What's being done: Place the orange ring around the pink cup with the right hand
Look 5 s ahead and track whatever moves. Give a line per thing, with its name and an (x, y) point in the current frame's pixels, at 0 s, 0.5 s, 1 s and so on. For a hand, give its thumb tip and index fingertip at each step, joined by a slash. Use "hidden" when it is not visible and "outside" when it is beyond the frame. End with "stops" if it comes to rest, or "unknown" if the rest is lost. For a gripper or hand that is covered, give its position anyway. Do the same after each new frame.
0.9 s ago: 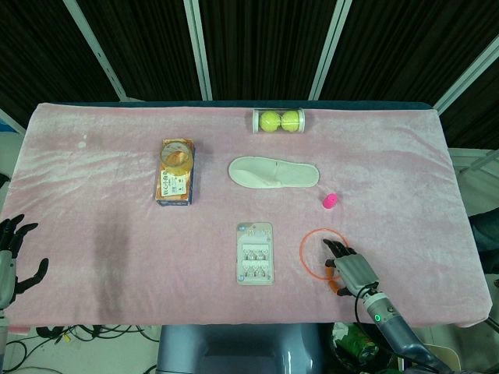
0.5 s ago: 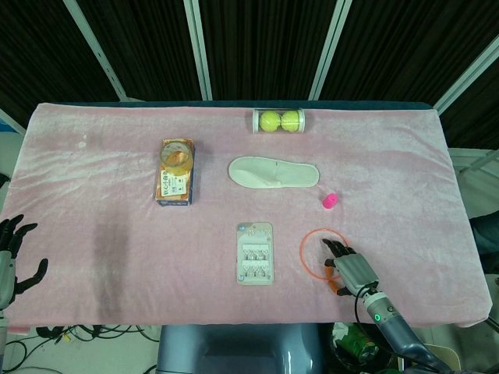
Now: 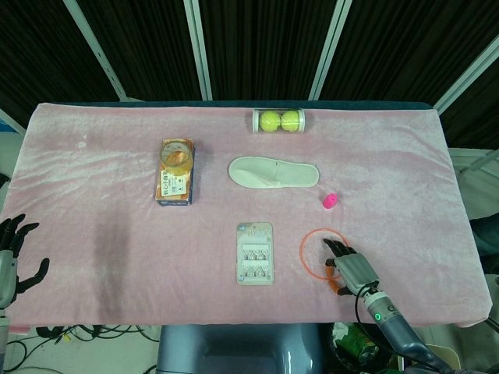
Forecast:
orange ring: (324, 254) (324, 254) (323, 254) (322, 254) (324, 252) (330, 244) (342, 221) (343, 198) (336, 201) (331, 205) (332, 205)
right robot hand: (331, 280)/(330, 277) (331, 280)/(330, 277) (330, 280)/(330, 277) (330, 280)/(330, 277) (332, 278)/(332, 275) (338, 269)/(338, 266) (349, 247)/(348, 244) (349, 223)/(349, 220) (342, 224)/(342, 222) (338, 227)/(336, 220) (345, 227)/(339, 212)

